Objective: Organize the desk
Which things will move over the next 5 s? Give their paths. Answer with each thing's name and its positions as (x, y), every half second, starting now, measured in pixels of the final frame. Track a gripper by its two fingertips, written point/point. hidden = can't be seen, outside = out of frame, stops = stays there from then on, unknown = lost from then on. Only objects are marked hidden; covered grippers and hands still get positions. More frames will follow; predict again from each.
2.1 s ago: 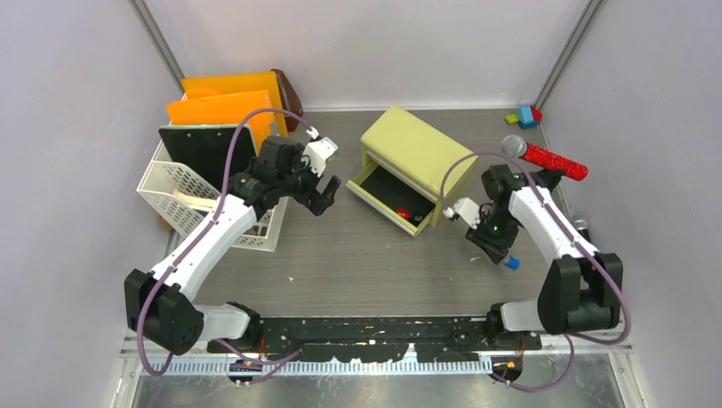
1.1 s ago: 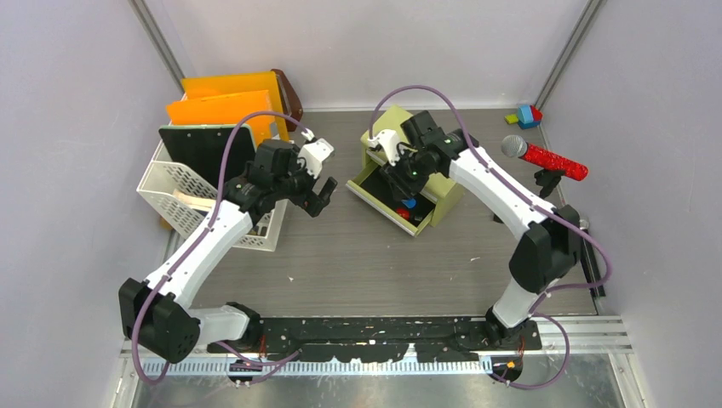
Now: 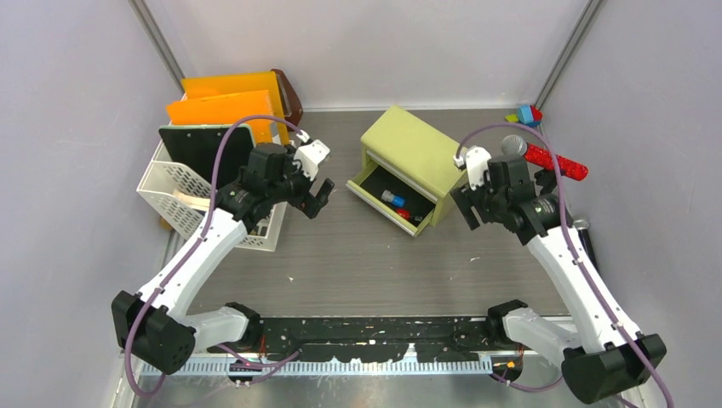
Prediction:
small red-topped stamp: hidden hidden hidden hidden hidden (489, 207) (468, 201) (430, 193) (395, 188) (386, 198) hidden
robot's right gripper: (467, 213)/(494, 196) (491, 228)/(519, 218) (494, 215)/(522, 210) (490, 211)/(514, 208) (490, 217)/(506, 214) (488, 224)/(503, 216) (476, 221)/(489, 209) (422, 213)/(431, 199) (401, 206)/(408, 192) (395, 212)/(402, 199) (395, 214)/(406, 195)

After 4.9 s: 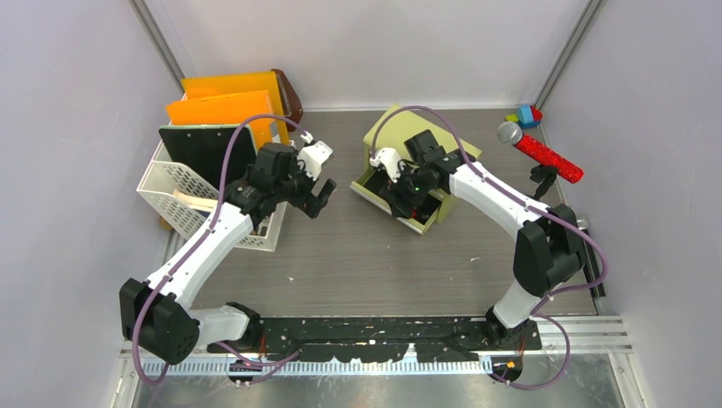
green drawer: (398, 197) (398, 197) (398, 197) (398, 197) (399, 195) (399, 195) (399, 195) (399, 195) (400, 194) (404, 192) (409, 187)
robot's left gripper: (301, 180)/(326, 202) (300, 179)/(326, 201) (298, 179)/(324, 201) (295, 180)/(321, 203) (295, 181)/(321, 204) (294, 182)/(320, 205) (290, 181)/(317, 203) (275, 175)/(306, 193) stops
robot's right gripper: (395, 214)/(405, 195) (394, 206)/(406, 186) (393, 206)/(405, 188) (388, 214)/(404, 194) (390, 210)/(407, 186) (389, 209)/(405, 184) (384, 210)/(399, 186) (370, 219)/(382, 194) (371, 251)/(378, 228) (378, 236)/(389, 214) (389, 218)/(403, 198)

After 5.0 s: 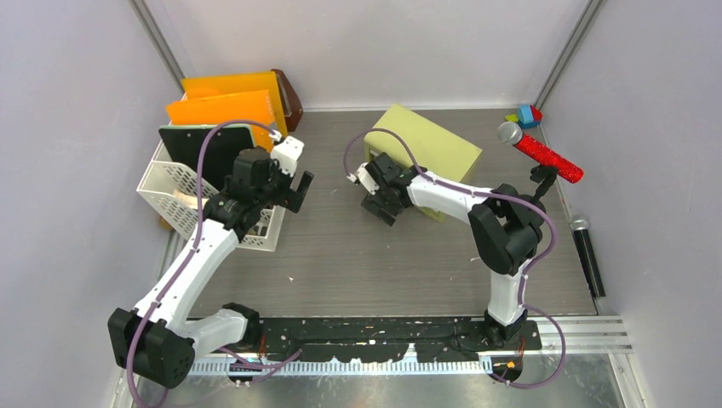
green drawer cabinet: (422, 160) (422, 160) (427, 156) (435, 150) (440, 147) stops
green drawer: (410, 186) (410, 186) (417, 184) (429, 180) (435, 177) stops
robot's right gripper: (390, 217)/(404, 197) (406, 226)/(420, 204) (429, 230)/(442, 208) (453, 223)/(461, 200) (462, 210)/(464, 185) (461, 206)/(461, 181) (466, 200)/(468, 174) (473, 195)/(474, 170) (474, 191)/(473, 166) (453, 200)/(465, 170) (438, 188)/(470, 168)

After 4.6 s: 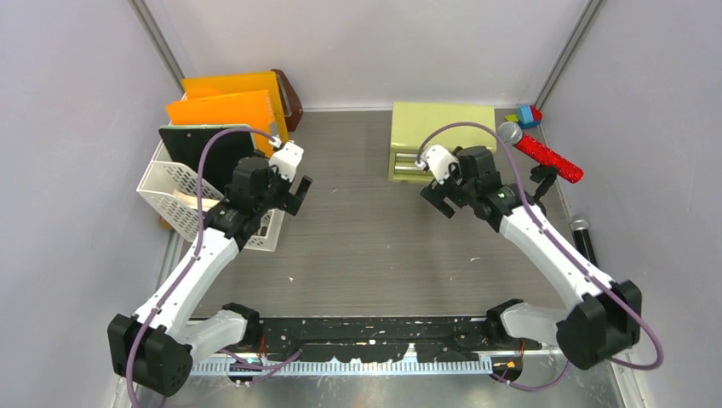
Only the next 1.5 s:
robot's left gripper: (268, 175)/(299, 192) (267, 178)/(299, 197) (273, 207)/(302, 231) (267, 206)/(297, 228)
robot's right gripper: (441, 200)/(463, 173) (446, 187)/(481, 170) (455, 208)/(490, 195) (459, 209)/(494, 198)

